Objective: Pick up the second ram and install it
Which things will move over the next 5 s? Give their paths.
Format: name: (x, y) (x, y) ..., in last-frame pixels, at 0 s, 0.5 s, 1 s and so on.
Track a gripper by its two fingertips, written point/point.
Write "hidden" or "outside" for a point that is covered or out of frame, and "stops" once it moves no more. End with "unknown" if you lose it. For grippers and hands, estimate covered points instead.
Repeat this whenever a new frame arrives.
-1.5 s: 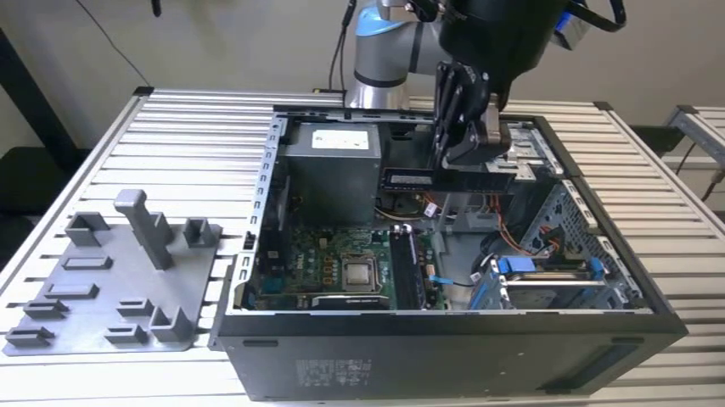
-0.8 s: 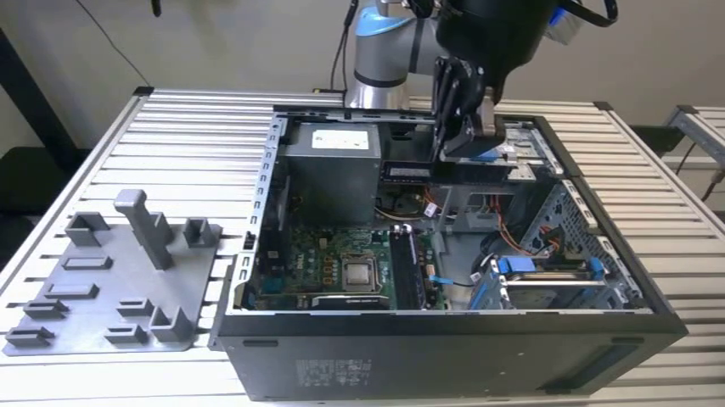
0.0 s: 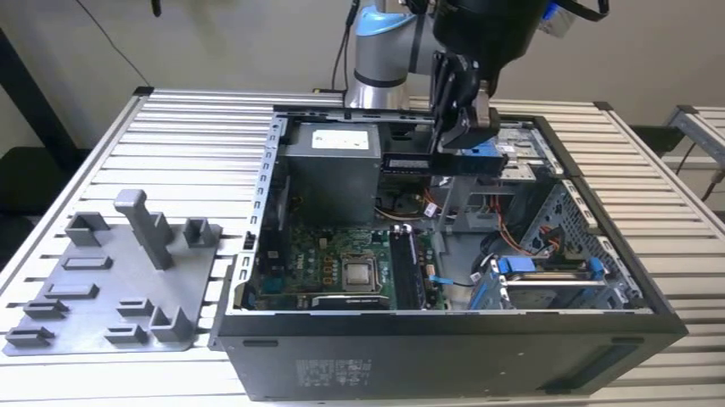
black RAM stick: (444, 165) (443, 160) (441, 156) (440, 151) (439, 147) (438, 145) (437, 142) stops
gripper: (436, 159)/(437, 162) (435, 154)/(435, 156) (433, 148)/(434, 150) (433, 146)/(433, 148) (430, 140)/(431, 142) (428, 133)/(429, 135) stops

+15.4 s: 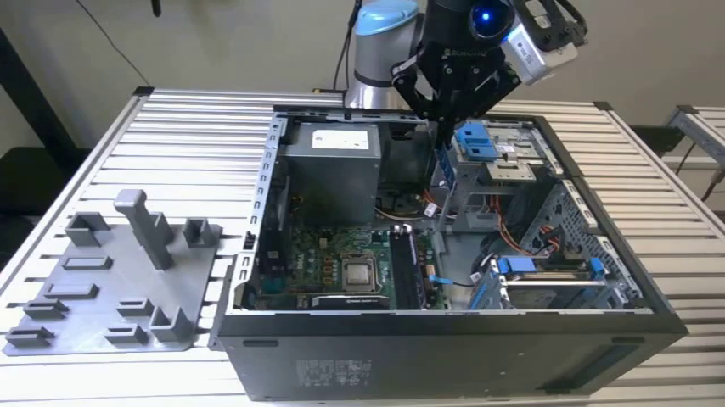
black RAM stick: (441, 151) (440, 152) (440, 153) (439, 155) (438, 158) (438, 160) (437, 163) (436, 166) (435, 168) (434, 171) (434, 174)
gripper: (441, 142)/(438, 142) (441, 143)/(438, 143) (441, 144)/(437, 144) (438, 145)/(435, 145) (437, 147)/(434, 147) (435, 149)/(432, 149) (435, 152)/(431, 152) (434, 154)/(431, 154) (433, 157)/(430, 157) stops

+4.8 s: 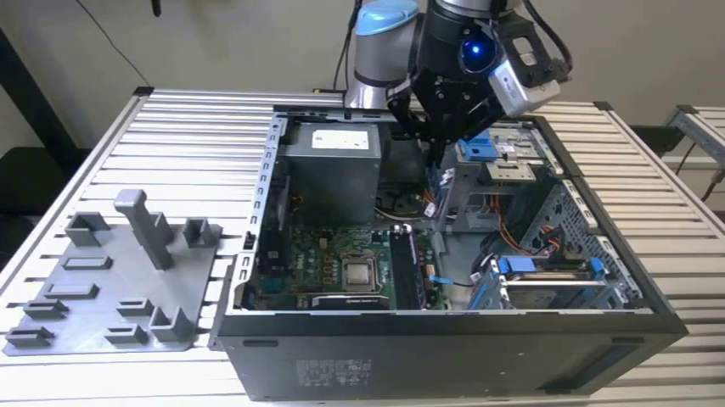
black RAM stick: (434, 173) (434, 176) (433, 180) (433, 183) (432, 186) (431, 190) (430, 193) (429, 196) (429, 198) stops
gripper: (432, 161)/(429, 161) (432, 164)/(429, 164) (431, 167)/(428, 167) (430, 170)/(427, 170) (429, 173)/(426, 173) (429, 176)/(426, 176) (429, 180)/(426, 180) (429, 183)/(426, 183) (428, 186)/(425, 186) stops

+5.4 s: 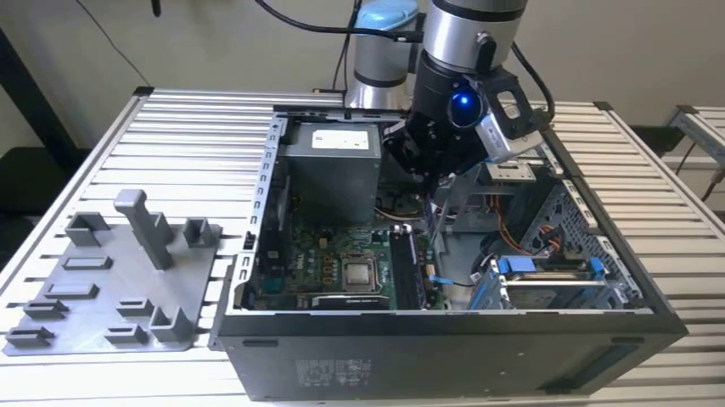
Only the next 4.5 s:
black RAM stick: (428, 205) (427, 207) (426, 211) (425, 216) (424, 220) (422, 224) (421, 228) (419, 232) (418, 237) (416, 242)
gripper: (427, 191)/(424, 191) (427, 193)/(424, 193) (426, 195)/(423, 195) (425, 200)/(422, 200) (424, 205)/(421, 205) (423, 209)/(421, 209) (421, 215)/(418, 215) (418, 220)/(416, 220) (418, 225)/(415, 225) (417, 228)/(414, 228)

